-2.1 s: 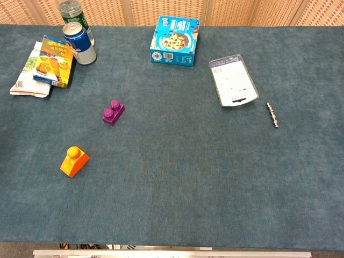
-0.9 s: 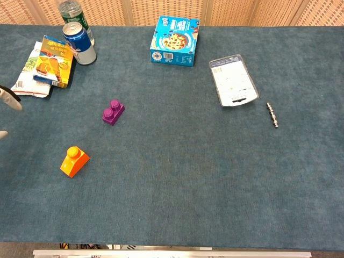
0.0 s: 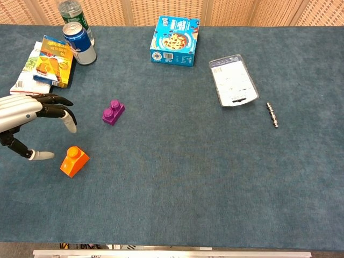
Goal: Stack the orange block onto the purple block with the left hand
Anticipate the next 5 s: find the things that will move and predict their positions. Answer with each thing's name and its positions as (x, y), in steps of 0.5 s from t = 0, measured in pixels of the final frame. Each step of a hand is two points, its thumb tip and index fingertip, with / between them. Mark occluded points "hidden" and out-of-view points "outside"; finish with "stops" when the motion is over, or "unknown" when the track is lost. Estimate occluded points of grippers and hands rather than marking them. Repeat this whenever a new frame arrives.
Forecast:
orange block: (75, 162) (75, 162) (75, 162) (73, 161) (64, 158) (62, 157) (63, 157) (68, 150) (71, 128) (74, 113) (89, 106)
five-fingered robot hand: (53, 155)/(74, 131) (65, 163)/(88, 141) (68, 172)/(91, 152) (63, 178)/(86, 158) (50, 169)/(71, 150) (50, 164)/(68, 146) (55, 163)/(67, 148) (62, 156)/(69, 142) (67, 134)/(72, 121) (70, 119)/(75, 105) (84, 112)/(89, 98)

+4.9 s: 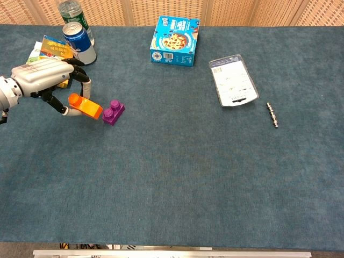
orange block: (85, 106) (99, 105) (103, 106) (105, 106) (106, 109) (105, 109) (104, 110) (107, 109) (106, 107) (105, 106) (103, 106)
five-fingered robot hand: (81, 112)/(85, 98) (95, 111)/(99, 98) (99, 111)/(103, 98) (100, 112)/(105, 99) (102, 114)/(106, 101) (101, 116)/(105, 102) (101, 117)/(105, 103) (103, 116)/(107, 102) (102, 114)/(107, 99) (101, 113)/(110, 97) (96, 111)/(114, 86)

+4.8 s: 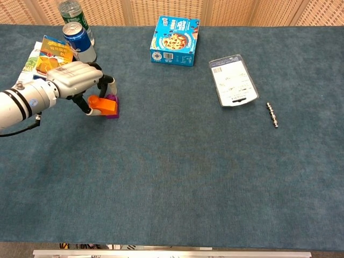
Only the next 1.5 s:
five-fingered robot hand: (100, 112)/(114, 94) (90, 110)/(113, 75) (60, 87)/(71, 46) outside

